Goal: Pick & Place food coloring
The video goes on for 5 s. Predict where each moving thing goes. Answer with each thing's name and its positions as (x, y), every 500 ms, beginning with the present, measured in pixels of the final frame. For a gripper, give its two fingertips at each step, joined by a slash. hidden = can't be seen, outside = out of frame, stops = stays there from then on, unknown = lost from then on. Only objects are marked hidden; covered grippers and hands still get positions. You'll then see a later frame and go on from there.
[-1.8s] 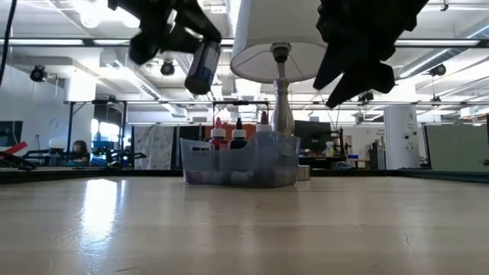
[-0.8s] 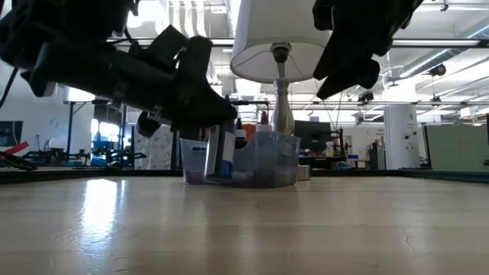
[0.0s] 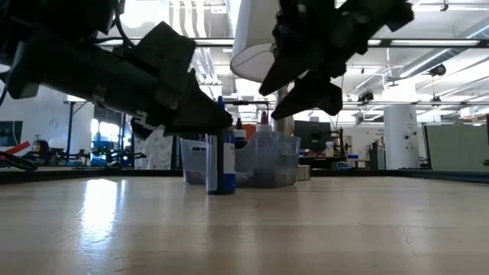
blue food coloring bottle: (221, 151) (209, 151) (216, 174) (217, 177) (218, 178) (208, 149) (180, 119) (80, 124) (51, 138) (60, 133) (69, 135)
robot's left gripper: (223, 136)/(228, 133) (209, 142)/(217, 138) (193, 152)/(200, 151) (193, 163)/(196, 169) (196, 180)/(195, 187) (200, 173)/(200, 175) (164, 96)/(161, 95) (61, 103)/(55, 99) (16, 112)/(7, 110) (37, 107)/(30, 103) (43, 109)/(37, 105)
robot's right gripper: (263, 94)/(274, 117) (241, 76)/(256, 101) (232, 82)/(253, 108) (293, 118)/(304, 133) (298, 126)/(308, 138) (297, 131)/(309, 143) (279, 114)/(291, 128) (246, 80)/(263, 108) (263, 79)/(278, 111) (271, 83)/(285, 117) (272, 80)/(286, 114)

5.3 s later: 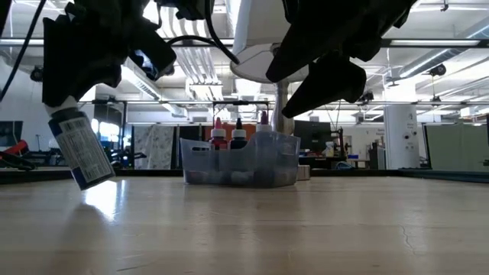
blue food coloring bottle: (76, 137) (101, 151) (126, 166) (145, 179) (152, 179) (173, 179) (172, 179) (171, 181) (179, 181) (218, 182) (257, 183)
robot's left gripper: (53, 112)/(49, 109) (69, 112)/(65, 108) (94, 109)/(91, 104) (141, 127)/(144, 124) (109, 183)/(110, 181) (146, 143)/(156, 143) (167, 170)/(180, 167) (189, 148)/(202, 136) (121, 153)/(137, 147) (150, 181)/(167, 172) (219, 169)/(235, 154)
robot's right gripper: (272, 81)/(286, 114) (273, 86)/(287, 115) (273, 86)/(286, 115) (274, 110)/(293, 141) (251, 139)/(288, 181) (253, 151)/(289, 190) (255, 153)/(289, 190) (257, 161)/(291, 194) (255, 157)/(289, 192) stops

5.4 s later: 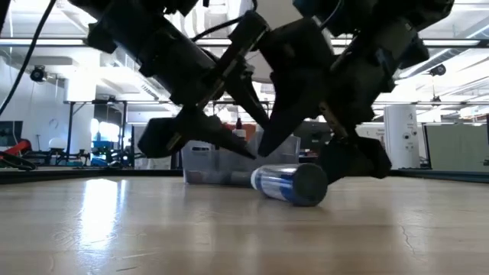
blue food coloring bottle: (289, 183) (284, 183) (278, 183) (280, 186) (297, 187) (322, 186) (311, 183) (311, 183) (311, 183) (366, 154) (457, 105)
robot's left gripper: (257, 155)/(273, 139) (201, 128)/(217, 115) (222, 176)/(238, 163) (266, 176)/(283, 161) (243, 194)/(264, 174) (300, 192)/(326, 167) (246, 125)/(265, 111) (227, 145)/(242, 139) (211, 165)/(225, 162) (207, 132)/(221, 125) (201, 115)/(216, 105)
robot's right gripper: (262, 155)/(298, 194) (261, 146)/(296, 186) (300, 171)/(327, 195) (326, 183)/(350, 203) (340, 178)/(374, 198) (295, 157)/(327, 180) (352, 154)/(350, 161) (363, 187)/(339, 180) (348, 188)/(334, 184) (389, 182)/(378, 181) outside

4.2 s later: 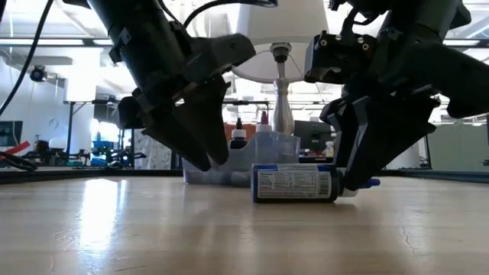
blue food coloring bottle: (311, 183) (402, 134) (457, 105) hidden hidden hidden hidden hidden hidden hidden (364, 52)
robot's left gripper: (208, 166)/(223, 162) (200, 119)/(215, 110) (200, 112)/(216, 102) (203, 107)/(218, 98) (203, 107)/(218, 98) (203, 107)/(218, 98) (203, 107)/(218, 98) (202, 108)/(217, 99) (200, 111)/(215, 101) (195, 113)/(211, 103) (180, 107)/(195, 96)
robot's right gripper: (347, 188)/(336, 185) (411, 129)/(399, 130) outside outside outside outside outside outside outside outside (486, 120)/(475, 124)

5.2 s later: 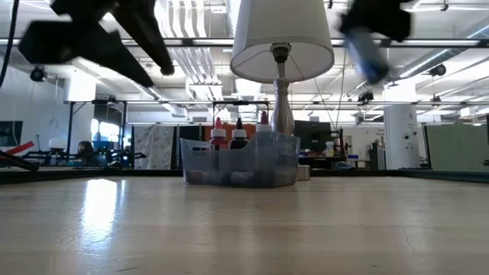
blue food coloring bottle: (364, 52) (267, 70) (245, 110) (234, 136) (239, 142) (244, 148) (248, 151) stops
robot's left gripper: (157, 85)/(172, 74) (126, 40)/(139, 29) (108, 46)/(119, 38) (95, 68)/(105, 60) (106, 62)/(116, 51) (136, 55)/(146, 41) (154, 56)/(166, 38) outside outside (131, 19)/(124, 2) (120, 42)/(113, 26)
robot's right gripper: (346, 40)/(349, 49) (256, 49)/(261, 57) (217, 93)/(224, 97) (229, 120)/(238, 122) (229, 107)/(245, 112) (270, 68)/(280, 76) outside/(379, 25) outside outside/(400, 5) outside/(404, 26) (425, 16)/(403, 44)

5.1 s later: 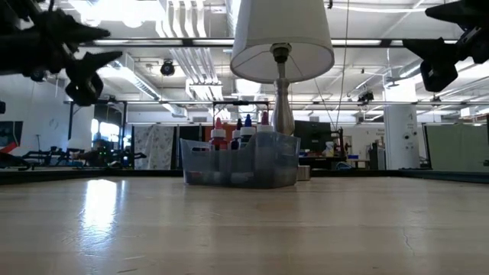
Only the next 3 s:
robot's left gripper: (122, 55)/(115, 40) (120, 88)/(115, 75) stops
robot's right gripper: (425, 16)/(403, 44) (425, 16)/(403, 44) (425, 15)/(402, 42) (484, 10)/(433, 35) (479, 14)/(429, 37) stops

